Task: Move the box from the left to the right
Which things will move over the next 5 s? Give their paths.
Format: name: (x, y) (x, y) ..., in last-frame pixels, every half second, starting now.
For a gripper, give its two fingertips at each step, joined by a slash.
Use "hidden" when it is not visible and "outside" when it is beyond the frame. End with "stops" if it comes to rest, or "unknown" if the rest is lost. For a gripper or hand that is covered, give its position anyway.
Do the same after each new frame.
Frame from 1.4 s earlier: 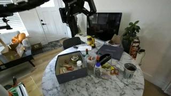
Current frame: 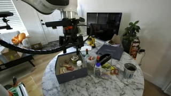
open dark gray box: (71, 67) (71, 67) (71, 67) (71, 67) (71, 67) (71, 67) (71, 67) (71, 67) (71, 68) (71, 72) (71, 76)
gripper: (78, 55)/(66, 54) (74, 57)/(64, 53) (69, 64)/(64, 58) (64, 70)/(60, 63) (68, 71)/(66, 64) (67, 74)/(65, 66) (71, 76)/(69, 68) (73, 76)/(72, 71) (73, 77)/(73, 77) (73, 80)/(73, 80) (76, 86)/(76, 86)

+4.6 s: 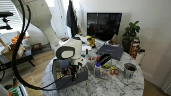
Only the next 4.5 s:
open dark gray box: (70, 73) (72, 77) (75, 78) (79, 79) (79, 79) (80, 82) (86, 85) (91, 85) (97, 86) (104, 87)
gripper: (73, 81)/(73, 81) (76, 87)/(76, 86) (81, 86)/(81, 86) (88, 86)/(88, 86) (89, 86)/(88, 86) (101, 88)/(100, 88) (109, 87)/(109, 87) (121, 90)/(120, 90) (129, 93)/(128, 93) (139, 93)/(128, 92)

